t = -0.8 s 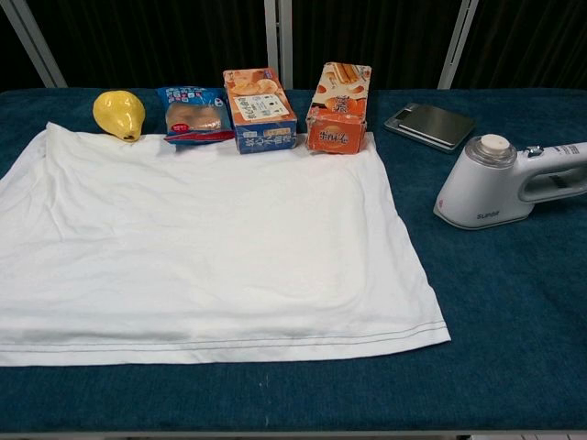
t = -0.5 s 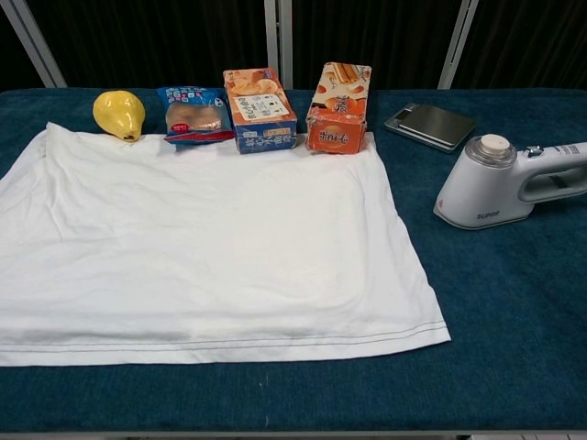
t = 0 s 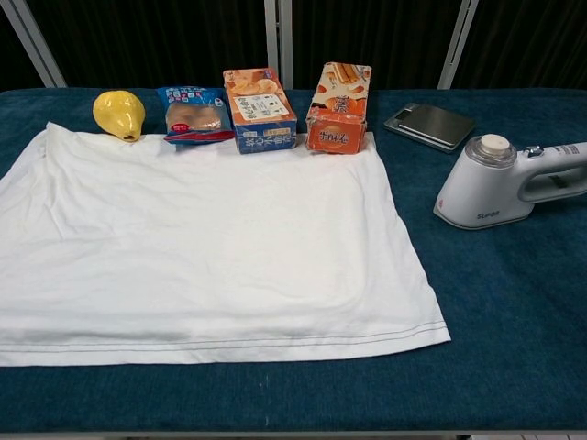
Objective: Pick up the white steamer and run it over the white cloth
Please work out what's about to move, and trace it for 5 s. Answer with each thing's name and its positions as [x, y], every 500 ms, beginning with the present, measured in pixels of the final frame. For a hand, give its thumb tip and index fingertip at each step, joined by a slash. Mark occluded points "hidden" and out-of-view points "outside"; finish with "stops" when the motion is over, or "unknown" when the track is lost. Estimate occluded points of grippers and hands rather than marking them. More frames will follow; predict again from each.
white handheld steamer: [505, 181] [505, 181] [505, 181] [505, 181] [500, 177] [498, 161] [491, 139] [397, 127] [345, 140] [318, 168] [296, 195]
left robot hand: outside outside outside outside outside outside outside outside [29, 253]/[77, 234] [42, 275]/[86, 254] [46, 284]/[88, 262]
right robot hand: outside [585, 143]/[550, 117] [562, 165]/[525, 131] [538, 181]/[505, 143] [527, 180]/[506, 143] [528, 168]/[510, 127] [523, 150]/[507, 104] [433, 125]/[403, 88] [377, 135]/[350, 99] [346, 159]/[320, 125] [326, 193]/[298, 157]

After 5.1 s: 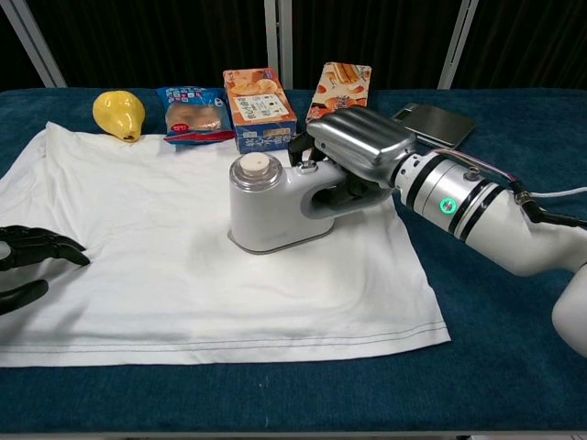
white handheld steamer: [292, 200] [301, 190] [283, 170] [278, 213] [281, 220] [293, 185] [284, 200] [327, 194] [376, 180] [462, 156] [496, 164]
left robot hand: [46, 285]/[88, 263] [49, 287]/[91, 264] [51, 287]/[92, 264] [52, 288]/[92, 265] [53, 288]/[92, 265] [55, 286]/[94, 264] [56, 285]/[95, 263] [59, 285]/[96, 262] [63, 280]/[102, 257] [35, 225]/[76, 205] [0, 194]/[31, 168]
right robot hand: [323, 200]/[294, 163] [329, 191]/[304, 155] [312, 171]/[291, 134] [312, 214]/[284, 176] [318, 222]/[288, 182] [325, 184]/[299, 148] [319, 204]/[295, 168] [371, 202]/[348, 165] [418, 181]/[393, 144] [507, 153]/[488, 113] [539, 167]/[524, 132]

